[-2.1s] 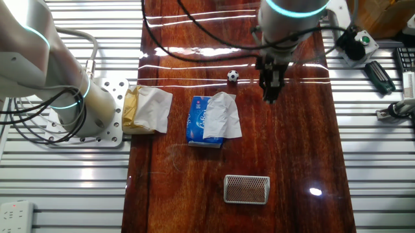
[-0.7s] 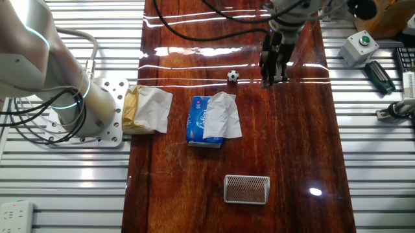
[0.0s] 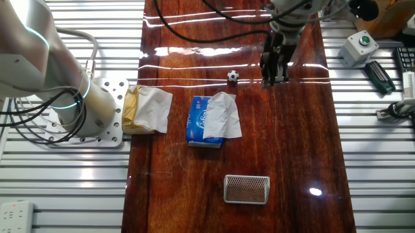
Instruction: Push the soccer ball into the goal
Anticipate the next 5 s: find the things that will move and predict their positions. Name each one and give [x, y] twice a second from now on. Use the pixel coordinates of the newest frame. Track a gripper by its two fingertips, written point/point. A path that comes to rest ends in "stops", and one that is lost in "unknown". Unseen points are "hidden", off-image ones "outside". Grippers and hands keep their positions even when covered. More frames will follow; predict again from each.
gripper: [265, 87]/[265, 87] [265, 87]/[265, 87] [264, 87]/[264, 87] [264, 86]/[264, 86] [265, 86]/[265, 86] [265, 86]/[265, 86] [264, 86]/[264, 86] [262, 86]/[262, 86] [250, 87]/[250, 87] [243, 65]/[243, 65] [247, 56]/[247, 56]

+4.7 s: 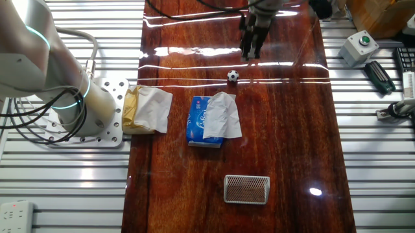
small black and white soccer ball: [233, 76] [233, 76] [233, 76] [233, 76] [233, 76] [234, 78] [237, 82] [240, 86] [247, 91] [257, 98] [264, 99]
gripper: [244, 61]/[244, 61] [247, 57]/[247, 57] [245, 57]/[245, 57] [241, 61]/[241, 61] [235, 63]/[235, 63] [233, 66]/[233, 66] [231, 72]/[231, 72] [226, 86]/[226, 86] [223, 89]/[223, 89] [232, 91]/[232, 91] [248, 90]/[248, 90]

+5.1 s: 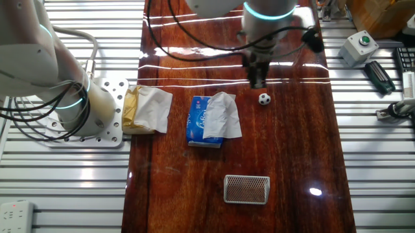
small black and white soccer ball: [265, 99] [269, 100] [276, 100] stops
gripper: [252, 89]/[252, 89] [264, 87]/[264, 87] [269, 84]/[269, 84] [270, 84]/[270, 84] [270, 84]/[270, 84] [270, 84]/[270, 84] [270, 84]/[270, 84] [269, 84]/[269, 84] [279, 87]/[279, 87] [300, 90]/[300, 90] [306, 92]/[306, 92]

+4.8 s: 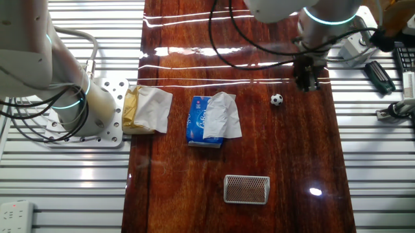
small black and white soccer ball: [277, 100] [277, 100] [277, 100] [277, 100] [277, 100] [276, 100] [268, 95] [255, 87] [248, 82] [244, 75] [244, 74]
gripper: [300, 91]/[300, 91] [307, 93]/[307, 93] [306, 95]/[306, 95] [301, 97]/[301, 97] [296, 98]/[296, 98] [287, 98]/[287, 98] [280, 102]/[280, 102] [277, 104]/[277, 104] [285, 106]/[285, 106] [282, 103]/[282, 103] [289, 88]/[289, 88]

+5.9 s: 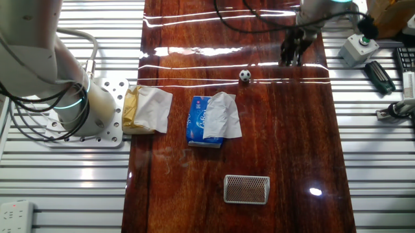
gripper: [282, 67]/[282, 67] [282, 62]/[282, 62] [282, 63]/[282, 63] [283, 62]/[283, 62] [282, 62]/[282, 62] [281, 63]/[281, 63] [281, 63]/[281, 63] [269, 65]/[269, 65] [258, 68]/[258, 68] [251, 67]/[251, 67] [247, 66]/[247, 66]

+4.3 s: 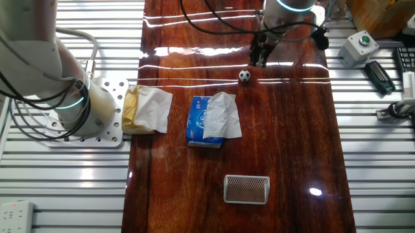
small black and white soccer ball: [244, 76] [244, 76] [244, 76] [244, 76] [244, 79] [243, 85] [244, 99] [245, 112] [245, 122] stops
gripper: [252, 67]/[252, 67] [247, 66]/[247, 66] [248, 66]/[248, 66] [247, 66]/[247, 66] [247, 65]/[247, 72] [245, 69]/[245, 79] [240, 79]/[240, 90] [249, 80]/[250, 91] [255, 86]/[255, 97] [254, 90]/[254, 100] [248, 101]/[248, 101]

